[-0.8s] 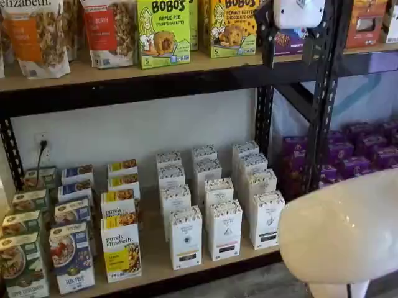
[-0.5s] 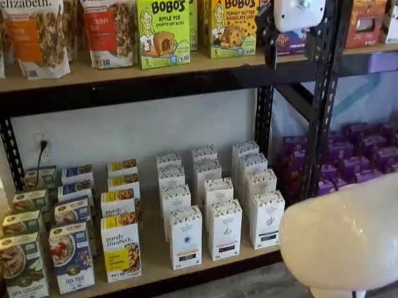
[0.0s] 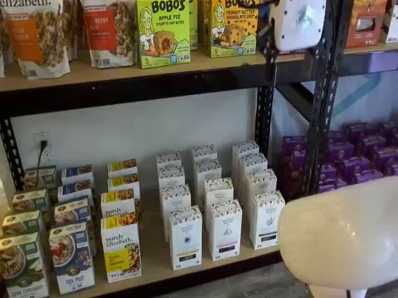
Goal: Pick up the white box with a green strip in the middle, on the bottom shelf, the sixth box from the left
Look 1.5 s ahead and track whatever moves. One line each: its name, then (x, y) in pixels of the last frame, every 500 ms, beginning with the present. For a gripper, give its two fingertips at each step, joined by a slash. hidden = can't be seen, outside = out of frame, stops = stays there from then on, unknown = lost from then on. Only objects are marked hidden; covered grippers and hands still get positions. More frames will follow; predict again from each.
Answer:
robot gripper: (271, 86)/(308, 79) (271, 134)/(304, 132) (270, 177)/(297, 179) (265, 191)/(285, 197)

